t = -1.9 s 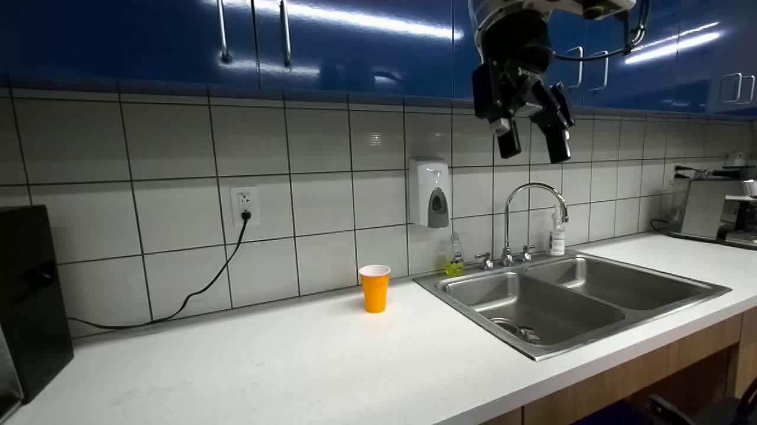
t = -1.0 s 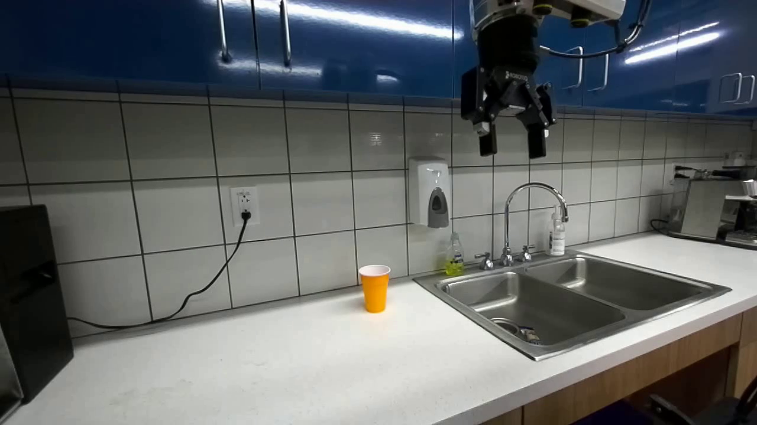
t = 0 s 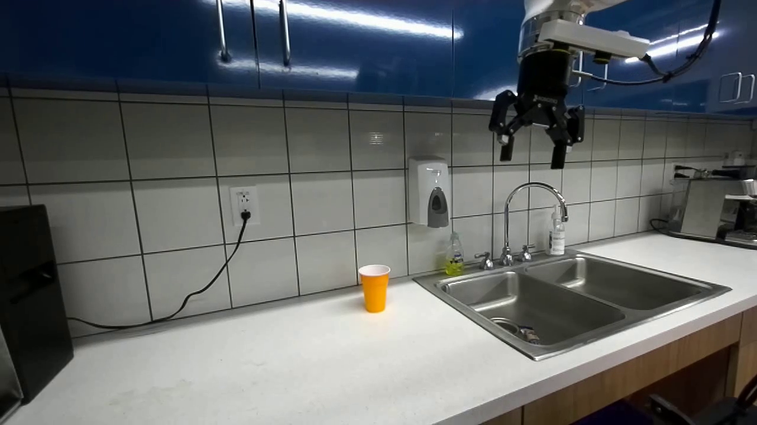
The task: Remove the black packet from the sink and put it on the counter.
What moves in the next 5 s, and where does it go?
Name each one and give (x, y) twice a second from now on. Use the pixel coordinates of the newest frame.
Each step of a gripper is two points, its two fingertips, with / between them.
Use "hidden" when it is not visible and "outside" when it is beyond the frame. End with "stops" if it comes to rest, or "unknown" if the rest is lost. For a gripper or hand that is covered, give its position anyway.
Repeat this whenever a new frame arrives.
gripper: (554, 169)/(508, 162) (594, 171)/(546, 166) (606, 174)/(559, 170) (606, 173)/(559, 170) (589, 198)/(545, 194) (591, 226)/(549, 223) (600, 248)/(559, 245) (600, 259)/(562, 258) (594, 273)/(557, 273) (583, 287)/(548, 288) (572, 296)/(539, 297)

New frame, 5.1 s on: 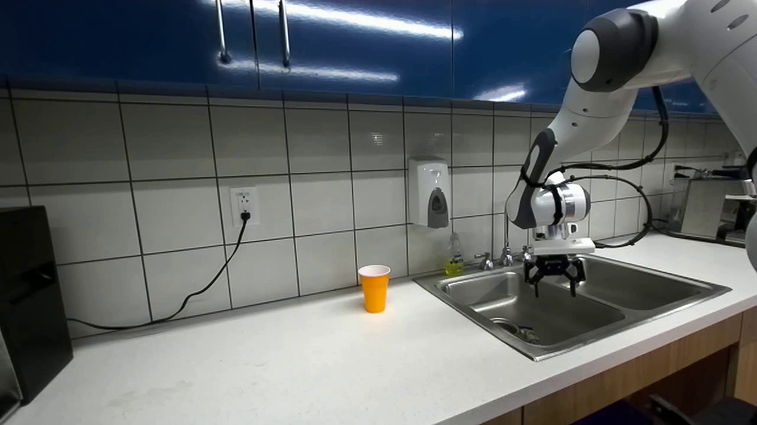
black snack packet: (520, 332) (520, 332) (520, 332) (520, 332) (520, 332) (520, 332) (521, 332) (525, 333) (531, 336) (530, 335) (522, 315)
gripper: (572, 295)/(539, 297) (573, 298)/(539, 299) (578, 312)/(544, 313) (576, 322)/(543, 323) (569, 330)/(537, 331) (557, 334)/(526, 335) (551, 336)/(520, 338) (545, 339)/(525, 340) (539, 339)/(528, 340) (539, 338)/(528, 339) (529, 315)/(518, 315)

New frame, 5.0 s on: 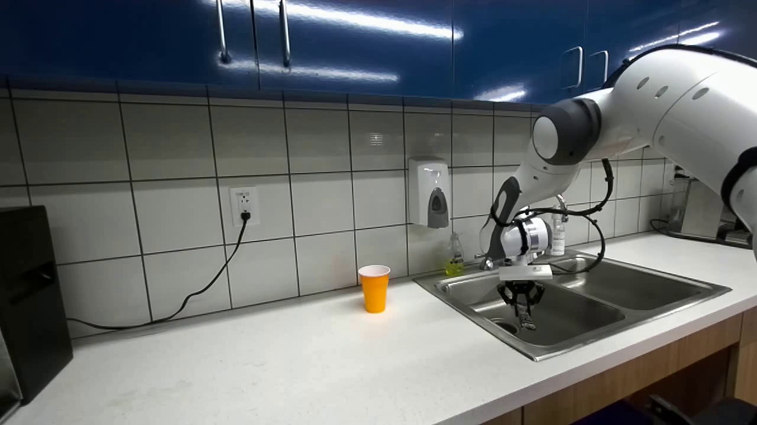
black snack packet: (522, 315) (522, 297) (532, 285) (529, 280) (514, 297) (499, 322) (484, 336) (475, 346) (470, 351) (466, 355) (462, 359)
gripper: (529, 315)/(518, 315) (527, 296)/(516, 297) (535, 282)/(525, 285) (529, 277)/(520, 281) (513, 294)/(505, 299) (498, 319)/(491, 326) (480, 331)/(473, 339) (470, 341)/(463, 350) (468, 350)/(461, 358) (465, 352)/(457, 360) (457, 352)/(449, 361)

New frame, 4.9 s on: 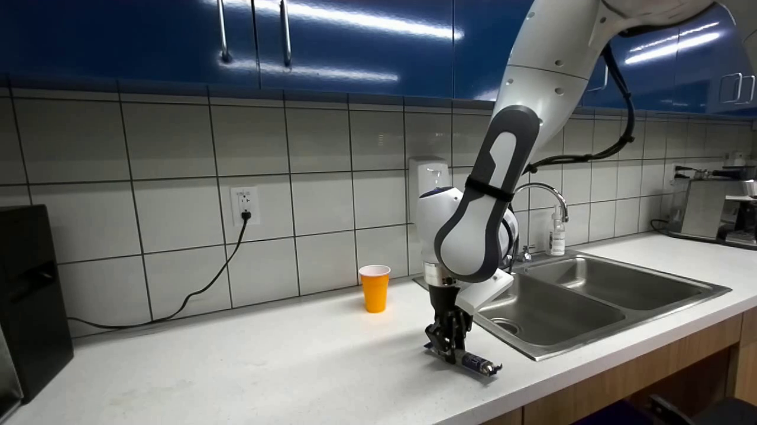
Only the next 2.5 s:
gripper: (459, 352)/(451, 361) (455, 352)/(447, 360) (460, 344)/(440, 363) (460, 332)/(436, 351) (474, 319)/(446, 335) (495, 308)/(464, 321)

